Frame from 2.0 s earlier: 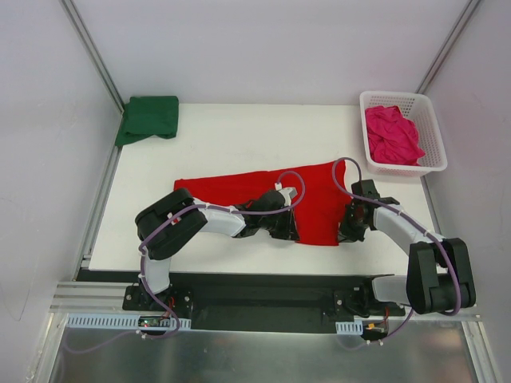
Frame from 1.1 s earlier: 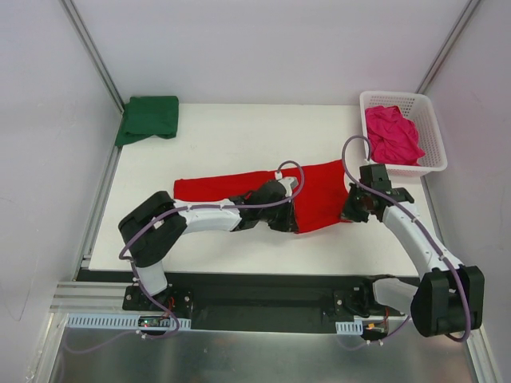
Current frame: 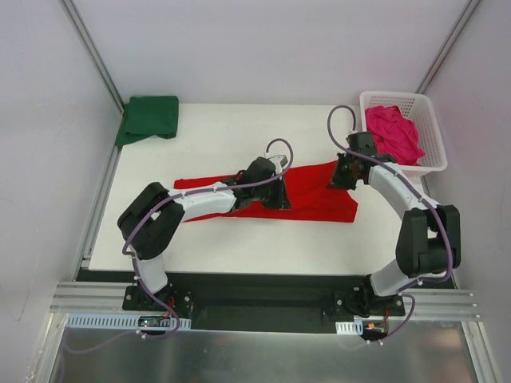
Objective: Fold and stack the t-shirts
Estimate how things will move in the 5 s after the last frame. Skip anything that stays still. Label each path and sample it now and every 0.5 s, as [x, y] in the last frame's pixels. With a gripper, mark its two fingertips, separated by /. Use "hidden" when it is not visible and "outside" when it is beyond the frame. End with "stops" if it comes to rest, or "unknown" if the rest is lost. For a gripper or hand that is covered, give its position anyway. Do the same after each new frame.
robot's left gripper: [290, 206]/[290, 206] [285, 195]/[286, 195] [277, 193]/[295, 194] [262, 187]/[281, 188] [291, 207]/[291, 207] [309, 210]/[310, 210] [306, 200]/[306, 200] [301, 196]/[302, 196] [302, 183]/[302, 183] [290, 175]/[290, 175] [277, 169]/[277, 169]
robot's right gripper: [329, 186]/[329, 186] [325, 177]/[325, 177] [322, 170]/[331, 174] [332, 172]/[333, 173] [337, 186]/[337, 186] [343, 192]/[343, 192] [343, 195]/[343, 195] [345, 196]/[345, 196] stops

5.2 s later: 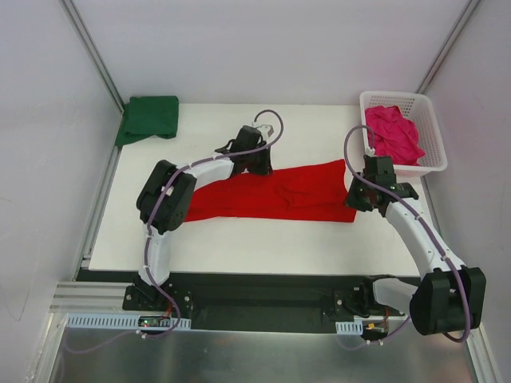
robot's left gripper: [273, 172]/[273, 172] [283, 202]/[285, 202] [283, 205]/[288, 206] [288, 207]/[295, 209] [291, 206]/[298, 208] [290, 206]/[297, 208] [288, 205]/[295, 207] [288, 205]/[295, 207] [288, 205]/[295, 207] [290, 205]/[290, 206] [282, 207]/[283, 208]
robot's right gripper: [344, 203]/[346, 204] [333, 201]/[338, 202] [331, 193]/[336, 194] [331, 194]/[336, 195] [331, 191]/[337, 193] [331, 192]/[338, 194] [331, 192]/[338, 194] [331, 194]/[338, 197] [332, 199]/[335, 199] stops

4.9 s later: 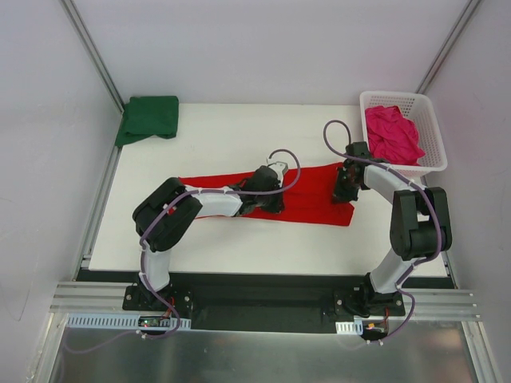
robot's left gripper: [283, 207]/[283, 207] [281, 209]/[281, 209] [276, 211]/[277, 211] [270, 217]/[272, 218] [264, 211]/[283, 218] [263, 210]/[283, 217] [263, 213]/[276, 218] [263, 216]/[276, 221] stops
robot's right gripper: [334, 202]/[334, 202] [336, 201]/[336, 201] [337, 202]/[337, 202] [338, 202]/[343, 204] [339, 198]/[346, 200] [322, 204]/[329, 206] [316, 207]/[323, 208] [314, 207]/[320, 208] [313, 209]/[319, 210] stops

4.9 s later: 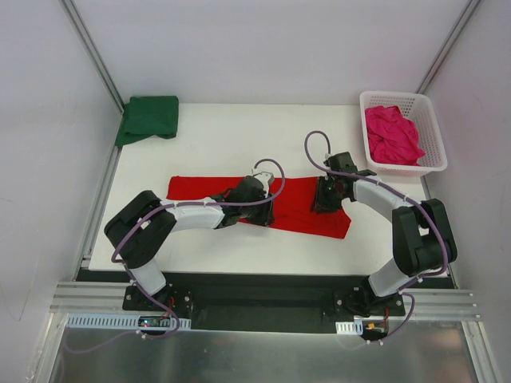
robot's right gripper: [311, 210]/[317, 211] [312, 211]/[316, 212] [313, 213]/[314, 213] [318, 210]/[319, 211] [322, 209]/[327, 209] [317, 207]/[324, 208] [313, 211]/[320, 212] [312, 211]/[316, 212] stops

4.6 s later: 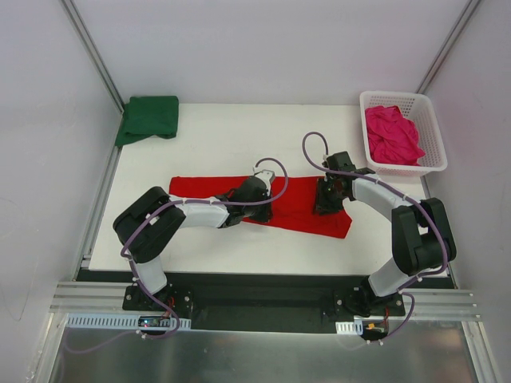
robot's left gripper: [270, 215]/[272, 215] [270, 215]/[272, 215] [270, 215]/[272, 215] [270, 215]/[272, 215] [270, 215]/[271, 216] [262, 212]/[275, 217] [243, 190]/[267, 198] [197, 184]/[222, 183] [184, 199]/[199, 195] [199, 186]/[202, 185] [234, 172]/[234, 172]
robot's right gripper: [313, 213]/[319, 213] [314, 215]/[315, 215] [319, 217]/[319, 217] [326, 208]/[326, 208] [325, 211]/[326, 211] [319, 216]/[327, 217] [312, 202]/[322, 203] [284, 211]/[293, 211] [267, 210]/[276, 210] [267, 229]/[270, 228] [288, 238]/[288, 238]

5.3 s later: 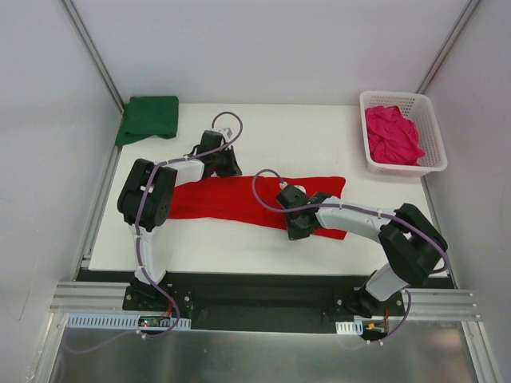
red t-shirt: [263, 202] [263, 202] [259, 201] [252, 204] [252, 209] [251, 209] [248, 208] stops
robot's left gripper: [241, 172]/[241, 172] [238, 173]/[238, 173] [229, 185]/[230, 185] [233, 207]/[233, 207] [251, 225]/[251, 225] [253, 225]/[254, 225] [259, 218]/[259, 218] [251, 181]/[251, 181] [254, 179]/[255, 179] [257, 176]/[257, 176] [249, 174]/[249, 174]
robot's right gripper: [294, 238]/[294, 238] [293, 231]/[293, 231] [295, 216]/[295, 216] [293, 205]/[293, 205] [291, 198]/[291, 198] [282, 187]/[282, 187] [270, 172]/[270, 172] [303, 176]/[303, 176] [318, 187]/[318, 187] [327, 192]/[327, 192] [330, 192]/[330, 192]

